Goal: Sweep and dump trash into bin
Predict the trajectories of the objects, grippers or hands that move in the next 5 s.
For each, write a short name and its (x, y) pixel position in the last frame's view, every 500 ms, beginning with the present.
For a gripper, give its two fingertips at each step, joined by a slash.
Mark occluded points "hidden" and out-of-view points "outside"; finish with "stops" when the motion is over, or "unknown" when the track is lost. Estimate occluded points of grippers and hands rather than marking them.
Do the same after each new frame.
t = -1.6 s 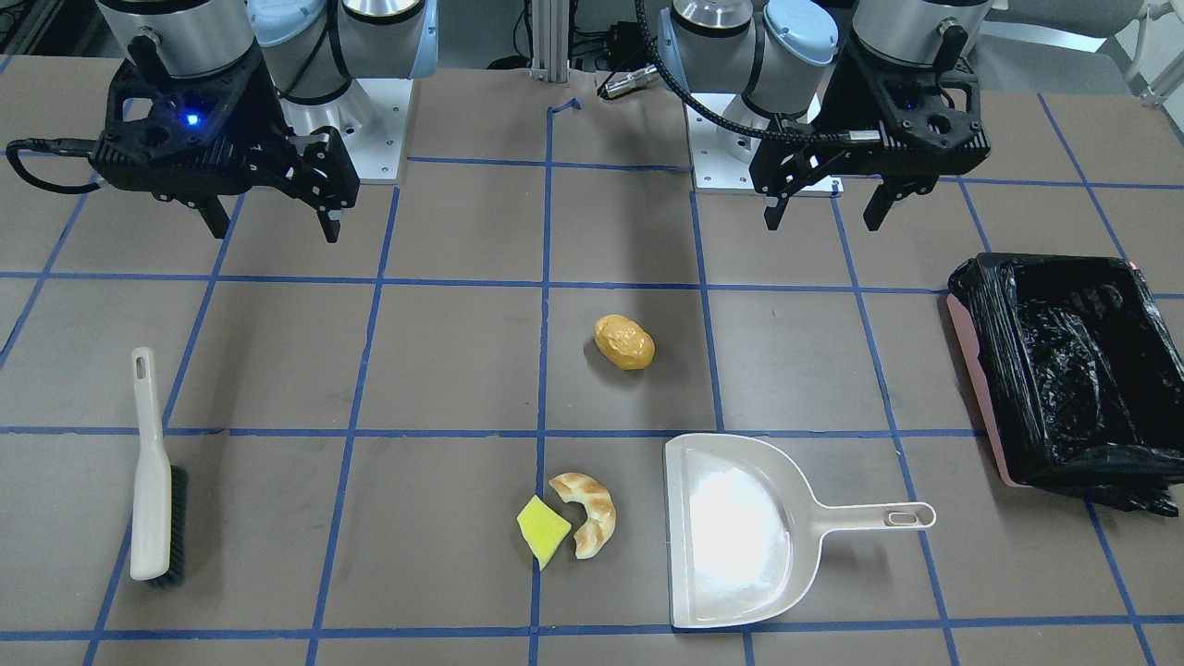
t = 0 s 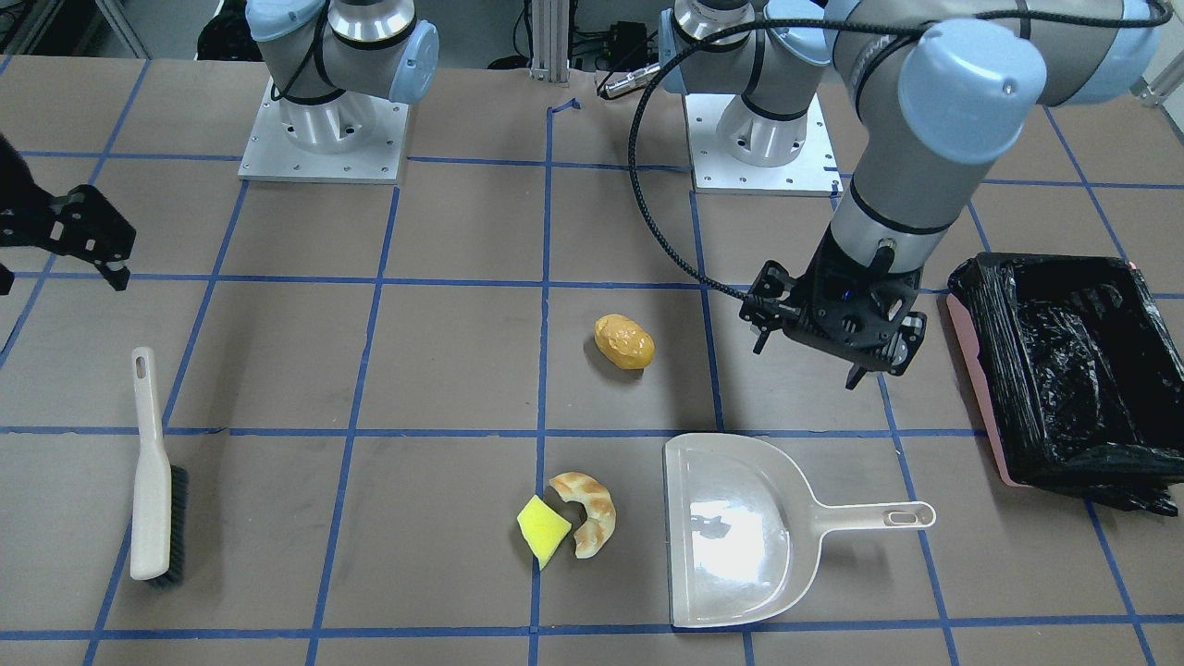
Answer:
white hand brush: (154, 485) (154, 485) (154, 485) (154, 485) (154, 485) (154, 485) (156, 485) (196, 487) (236, 490) (276, 492) (355, 486)
robot's left gripper: (843, 380)/(759, 348) (857, 480)/(798, 417) (885, 543)/(855, 467) (875, 546)/(858, 472) (881, 542)/(865, 473) (885, 536)/(872, 479) (874, 525)/(868, 495) stops
robot's right gripper: (126, 285)/(19, 288) (114, 361)/(18, 376) (151, 382)/(68, 403) (171, 393)/(95, 415) (185, 393)/(119, 412) (188, 391)/(138, 406) (175, 397)/(151, 404) (165, 400)/(144, 406) (176, 405)/(155, 406) (297, 404)/(277, 403) (423, 384)/(403, 383)

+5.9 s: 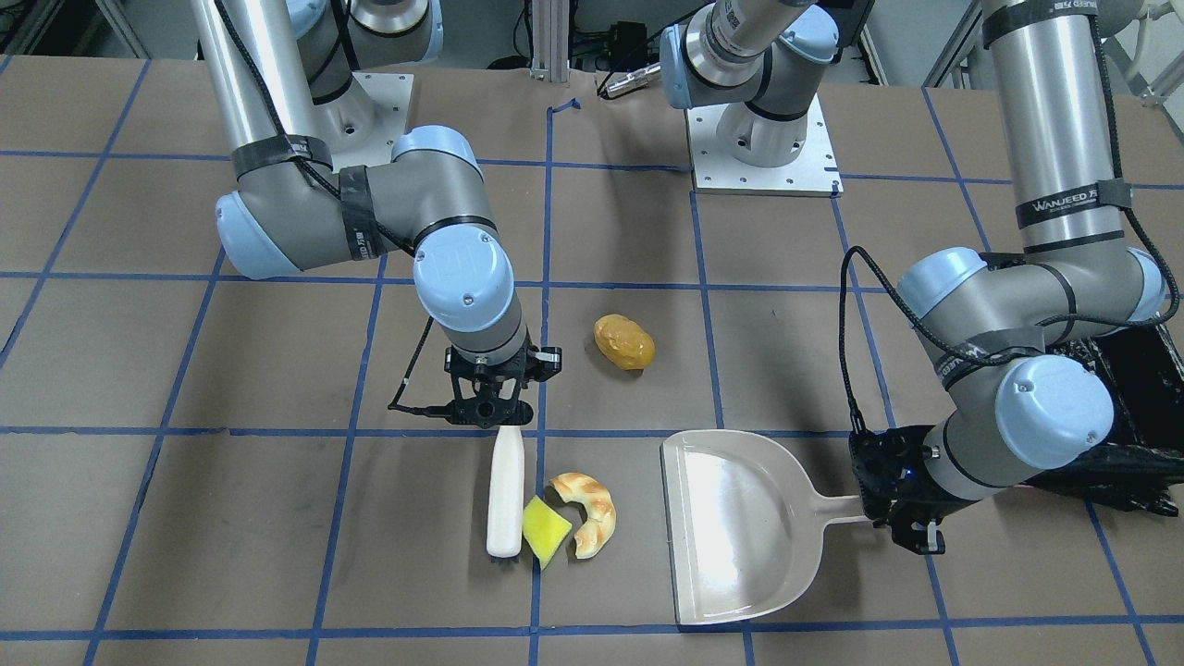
white hand brush: (505, 474) (588, 476) (669, 479) (639, 479) (606, 478) (522, 441) (497, 387) (490, 383) (482, 394) (472, 406) (461, 407)
white dustpan: (757, 524) (757, 524) (757, 524) (760, 524) (766, 523) (855, 490) (1001, 404) (1125, 308) (1158, 280) (1145, 290) (1079, 306)
yellow sponge wedge: (546, 531) (626, 530) (705, 529) (729, 530) (754, 530) (842, 497) (983, 409) (1117, 312) (1157, 284) (1147, 295) (1079, 311)
curved croissant: (586, 512) (658, 511) (729, 509) (752, 509) (776, 508) (859, 475) (994, 386) (1123, 288) (1163, 261) (1156, 274) (1092, 293)
robot's left gripper: (875, 523)/(869, 498) (875, 523)/(869, 498) (875, 523)/(869, 498) (875, 523)/(869, 497) (887, 520)/(881, 494) (978, 484)/(968, 458) (1117, 384)/(1102, 360) outside outside outside outside
robot's right gripper: (524, 381)/(504, 381) (590, 397)/(572, 396) (691, 396)/(672, 394) (717, 383)/(698, 381) (638, 379)/(618, 375) (545, 335)/(525, 331) (521, 292)/(502, 289) (518, 292)/(499, 289) (509, 316)/(490, 313) (505, 327)/(486, 324) (501, 328)/(481, 324)

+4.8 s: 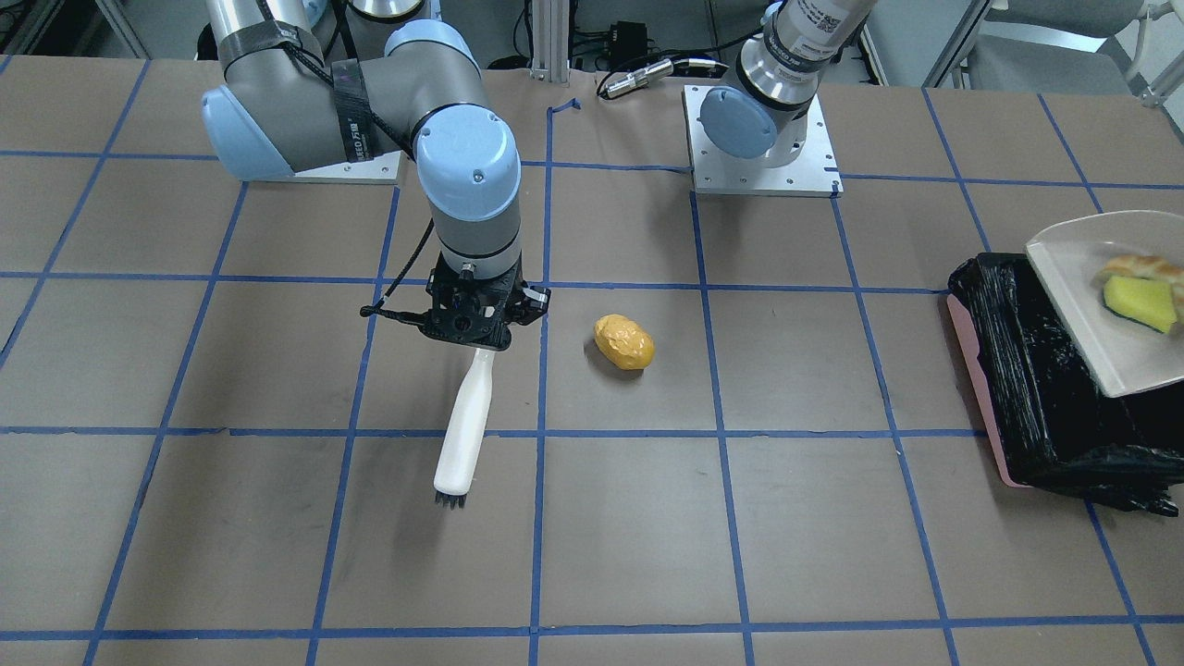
white hand brush: (466, 413) (454, 399) (442, 386) (475, 360) (525, 331) (557, 327) (589, 323) (621, 318) (682, 329) (724, 335) (705, 319)
white dustpan: (1138, 296) (988, 321) (838, 345) (775, 356) (744, 361) (742, 363) (741, 366) (740, 368) stops
orange-brown potato: (623, 342) (623, 342) (623, 342) (623, 342) (624, 342) (635, 345) (645, 348) (656, 351) (708, 366) (744, 379) (723, 385)
yellow sponge wedge: (1141, 302) (983, 326) (824, 351) (758, 363) (727, 370) (725, 372) (723, 374) (722, 375) (735, 386) (745, 395) (743, 399)
curved croissant: (1153, 281) (999, 311) (845, 340) (781, 352) (749, 357) (747, 359) (746, 361) (744, 362) (751, 369) (756, 375) (754, 378)
robot's left gripper: outside (1109, 361)/(1105, 337) (937, 377)/(938, 354) (872, 382)/(874, 360) (850, 381)/(850, 359) stops
robot's right gripper: (504, 327)/(484, 323) (486, 333)/(466, 328) (481, 313)/(462, 308) (498, 290)/(480, 285) (554, 264)/(536, 260) (594, 266)/(577, 262) (616, 264)/(600, 261) (649, 255)/(632, 252) (712, 264)/(694, 262) (774, 273)/(756, 270) (749, 280)/(731, 276)

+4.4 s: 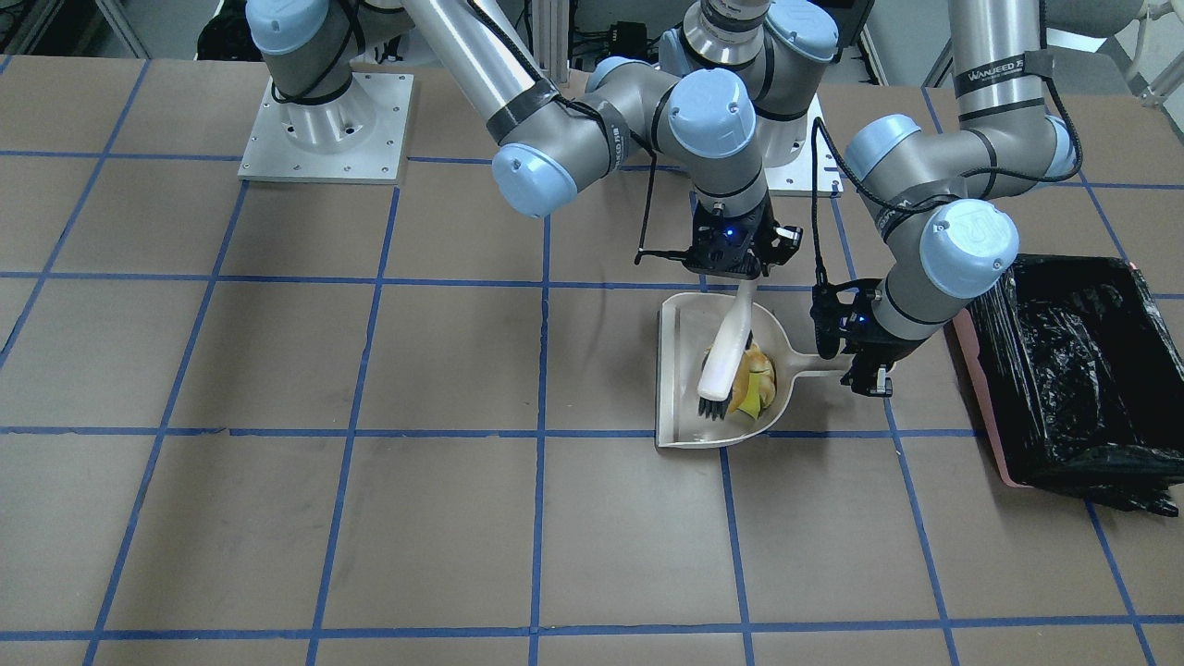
white hand brush: (729, 339) (709, 323) (690, 307) (631, 317) (526, 359) (420, 402) (273, 442) (101, 476) (112, 497) (123, 517) (136, 513)
white dustpan: (740, 368) (741, 375) (741, 383) (767, 389) (822, 394) (876, 400) (963, 393) (1087, 363) (1134, 339) (1182, 316) (1182, 344)
orange-brown potato: (749, 377) (728, 383) (707, 389) (723, 394) (784, 397) (845, 401) (933, 391) (1049, 359) (1081, 342) (1114, 324) (1067, 345)
yellow sponge wedge: (746, 394) (743, 398) (741, 403) (767, 408) (827, 414) (886, 420) (975, 410) (1096, 373) (1134, 346) (1171, 319) (1106, 385)
curved croissant: (757, 374) (755, 377) (752, 381) (774, 386) (823, 392) (872, 398) (957, 389) (1083, 356) (1129, 328) (1175, 299) (1132, 380)
robot's left gripper: (842, 382)/(840, 360) (845, 385)/(843, 364) (848, 392)/(846, 371) (846, 398)/(843, 376) (856, 408)/(850, 386) (925, 412)/(912, 389) (1042, 388)/(1025, 365) outside/(1181, 307) outside outside outside
robot's right gripper: (764, 271)/(747, 269) (756, 279)/(738, 275) (735, 270)/(718, 264) (716, 227)/(700, 219) (632, 234)/(616, 226) (532, 280)/(513, 273) (313, 349)/(291, 346) (139, 389)/(115, 387) (147, 421)/(124, 420) (168, 429)/(146, 429) (178, 427)/(157, 427)

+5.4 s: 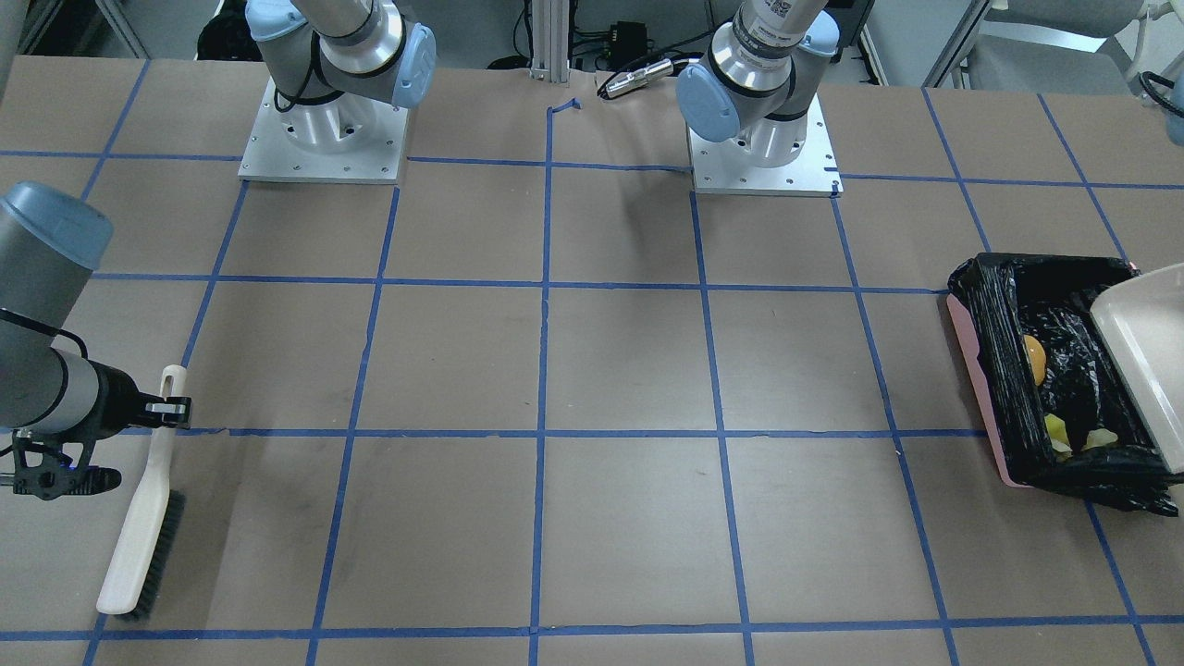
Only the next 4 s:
white dustpan: (1182, 366) (1051, 438) (918, 510) (819, 546) (764, 540) (757, 536) stops
robot's left gripper: outside outside (1085, 539)/(1064, 511) (939, 533)/(927, 505) (883, 530)/(876, 504) (873, 526)/(865, 497) (858, 518)/(821, 443) (871, 350)/(802, 291) (903, 296)/(817, 280)
robot's right gripper: (187, 421)/(167, 421) (189, 420)/(166, 419) (193, 413)/(119, 411) (145, 384)/(55, 380) (186, 367)/(89, 355) (307, 331)/(212, 322) (329, 314)/(236, 308) (313, 307)/(218, 298) (298, 299)/(201, 287)

